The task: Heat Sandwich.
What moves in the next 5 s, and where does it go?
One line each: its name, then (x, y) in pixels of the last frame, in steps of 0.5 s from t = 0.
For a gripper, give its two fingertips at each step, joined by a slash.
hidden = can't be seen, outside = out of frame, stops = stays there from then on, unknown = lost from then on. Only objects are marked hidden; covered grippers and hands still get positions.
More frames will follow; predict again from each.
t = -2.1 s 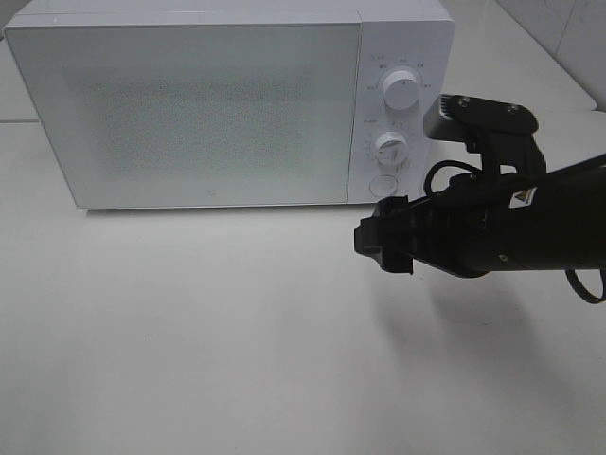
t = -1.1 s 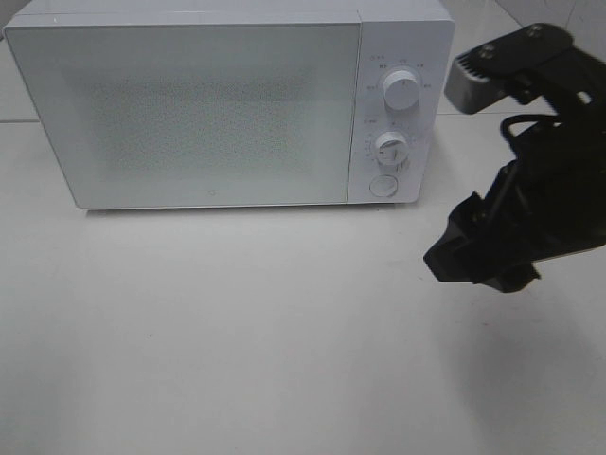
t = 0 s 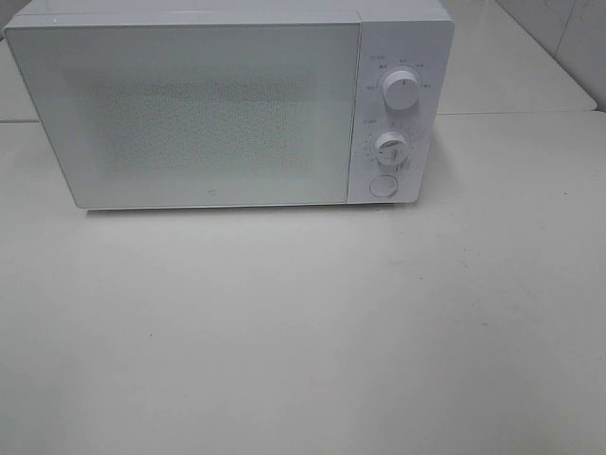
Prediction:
black robot gripper: outside outside outside outside outside outside (570, 90)/(575, 76) (511, 112)/(517, 95) (457, 185)/(464, 158) (397, 237)/(409, 209) (411, 207)/(425, 186)

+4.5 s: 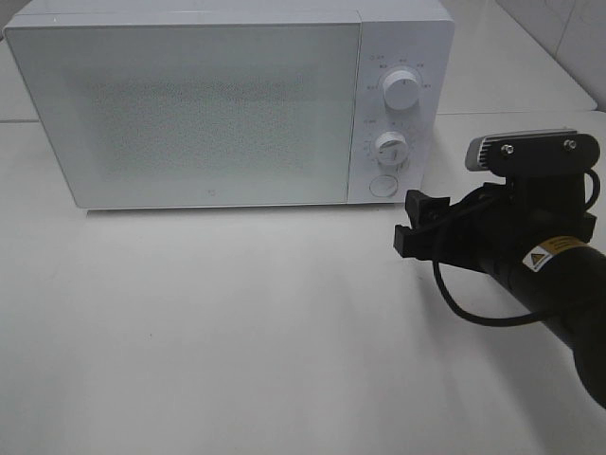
white microwave door: (196, 117) (196, 117) (196, 117) (196, 117) (196, 117) (196, 117) (196, 117) (196, 117) (196, 117) (196, 127) (156, 171)
black robot gripper: (396, 239)/(408, 210) (410, 209)/(424, 187) (424, 179)/(439, 165) (438, 188)/(458, 179) (439, 207)/(451, 205) (403, 206)/(412, 205) (385, 193)/(391, 191) (382, 185)/(387, 182) stops

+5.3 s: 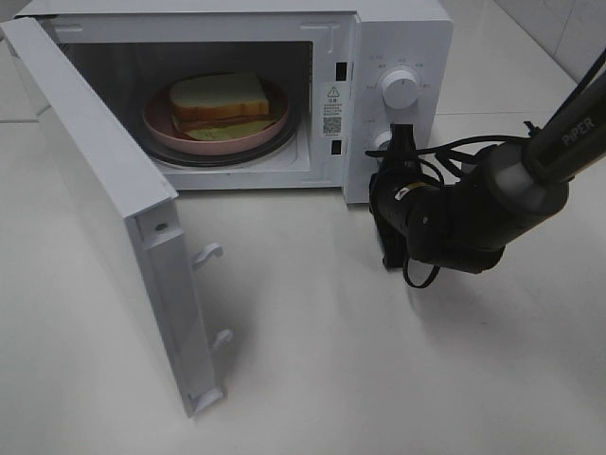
white microwave door: (119, 207) (104, 215) (98, 218) stops
black robot gripper: (379, 185)/(383, 182) (379, 184)/(383, 181) (379, 184)/(383, 181) (378, 192)/(383, 188) (377, 201)/(382, 196) (398, 228)/(413, 228) (421, 249)/(462, 279) (469, 251)/(498, 267) (475, 255)/(524, 240) (471, 274)/(518, 234) (430, 287)/(452, 238)

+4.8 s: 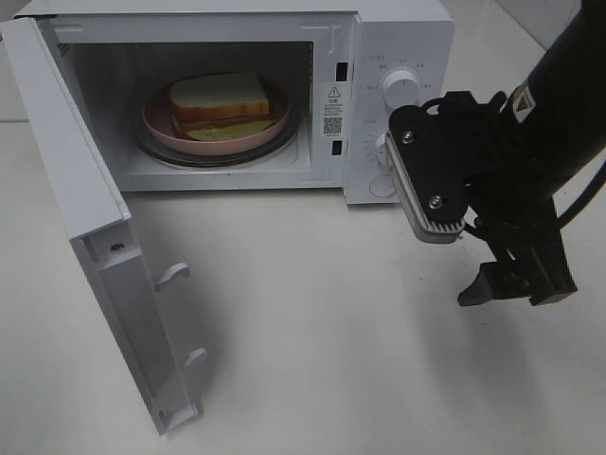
pink plate: (216, 117) (216, 117) (216, 117) (216, 117) (216, 117) (216, 117) (216, 117) (216, 117) (222, 121) (229, 126) (230, 125)
sandwich: (221, 106) (221, 106) (221, 106) (221, 106) (221, 106) (221, 106) (221, 106) (221, 106) (228, 111) (238, 117) (240, 118)
black robot gripper: (459, 300)/(485, 251) (387, 267)/(402, 217) (328, 235)/(338, 188) (286, 211)/(296, 168) (258, 200)/(269, 157) (239, 194)/(249, 150) (233, 187)/(239, 145) (233, 179)/(236, 144) (236, 169)/(237, 147) (240, 161)/(240, 151) (243, 162)/(243, 152)

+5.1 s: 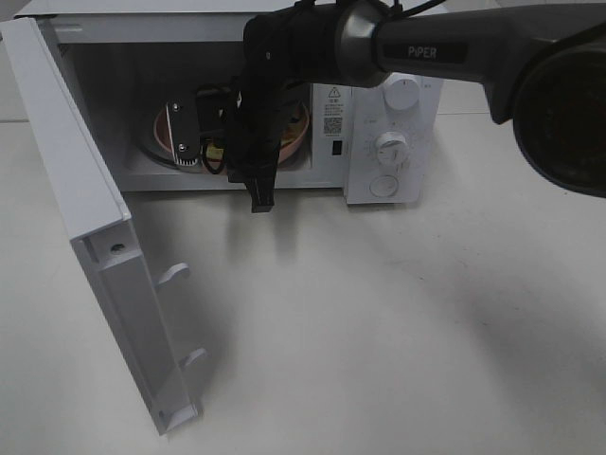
pink plate: (232, 126) (227, 131) (225, 135) (237, 144) (273, 163) (317, 177) (356, 188) (403, 196) (473, 190) (559, 205) (602, 239)
sandwich: (241, 119) (233, 122) (228, 125) (238, 132) (272, 150) (315, 163) (358, 174) (410, 182) (480, 177) (571, 195) (603, 230)
black robot gripper: (245, 164)/(245, 154) (254, 170)/(252, 160) (263, 177)/(260, 166) (283, 189)/(280, 178) (329, 214)/(325, 202) (385, 232)/(381, 220) (439, 248)/(435, 235) (498, 260)/(493, 246) (565, 253)/(562, 239) (603, 260)/(602, 248) (604, 287)/(604, 275)

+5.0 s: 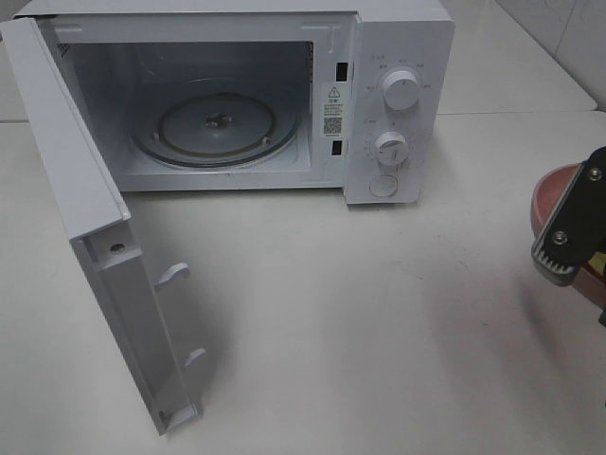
pink plate: (604, 241) (604, 256) (604, 252) (604, 276) (604, 308) (604, 311) stops
sandwich: (604, 232) hidden hidden hidden (604, 300) (604, 303) stops
black robot gripper: (604, 289)/(604, 277) (604, 301)/(604, 288) (598, 292)/(600, 280) (565, 312)/(573, 301) (546, 339)/(555, 329) (546, 343)/(555, 333) (546, 347)/(555, 337) (526, 366)/(565, 327) (517, 373)/(570, 328) (521, 375)/(572, 322) (544, 380)/(588, 329)

